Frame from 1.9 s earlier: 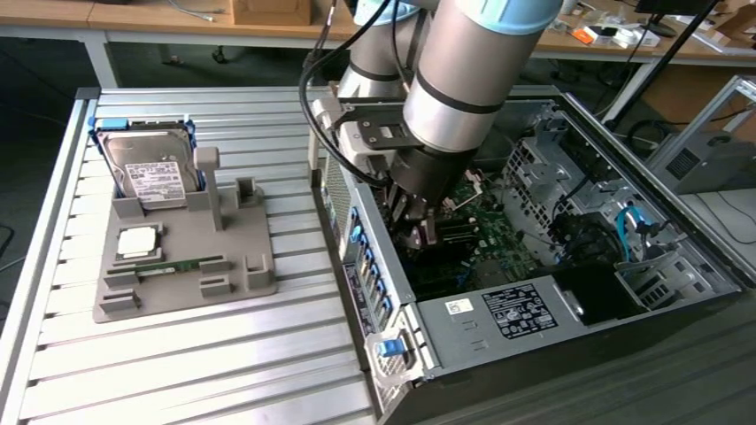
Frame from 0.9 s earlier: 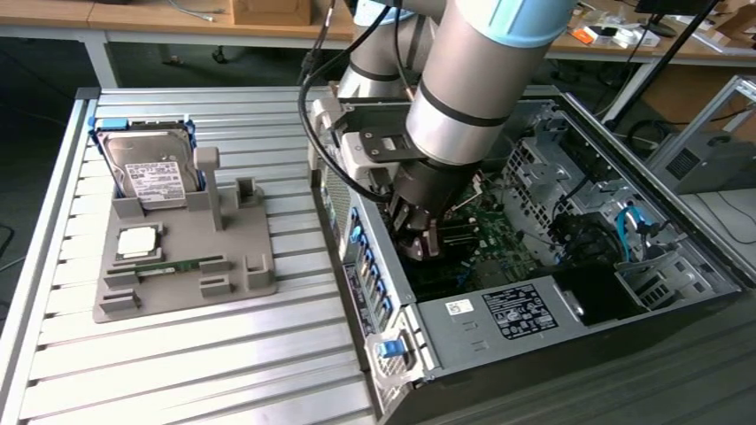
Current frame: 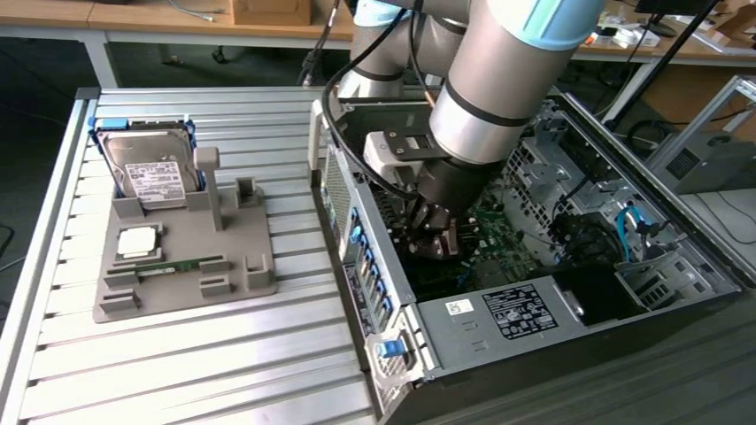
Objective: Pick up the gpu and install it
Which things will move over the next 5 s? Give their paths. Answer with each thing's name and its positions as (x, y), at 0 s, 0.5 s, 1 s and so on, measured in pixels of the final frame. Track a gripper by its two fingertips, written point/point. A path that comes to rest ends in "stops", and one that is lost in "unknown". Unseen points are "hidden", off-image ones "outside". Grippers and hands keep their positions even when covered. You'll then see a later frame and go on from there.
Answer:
gripper: (405, 253)/(405, 253) (403, 254)/(403, 254) (392, 256)/(392, 256) (387, 257)/(387, 257) (390, 259)/(390, 259) (398, 259)/(398, 259) stops

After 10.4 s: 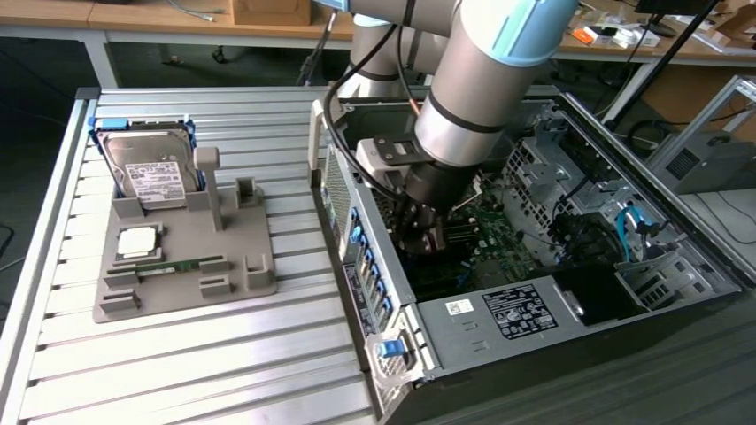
gripper: (395, 249)/(395, 249) (395, 249)/(395, 249) (396, 248)/(396, 248) (397, 245)/(397, 246) (398, 244)/(398, 244) (399, 241)/(399, 241) (399, 240)/(399, 240) (395, 237)/(395, 238) (390, 234)/(390, 234) stops

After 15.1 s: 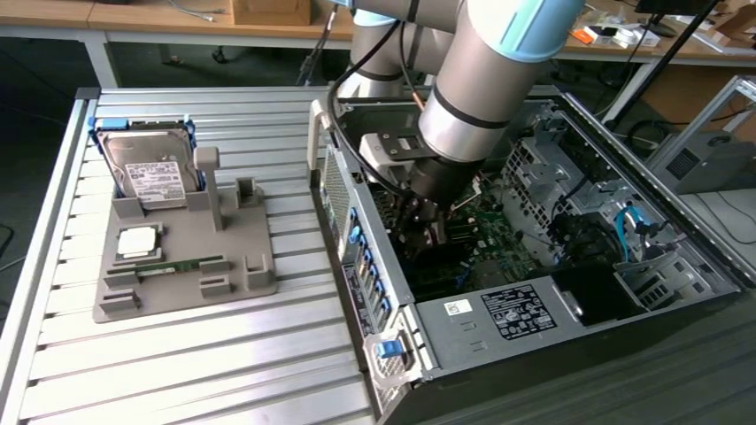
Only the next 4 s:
gripper: (396, 245)/(396, 245) (401, 241)/(401, 241) (411, 233)/(411, 233) (426, 230)/(426, 230) (441, 228)/(441, 228) (459, 224)/(459, 224) (470, 222)/(470, 222) stops

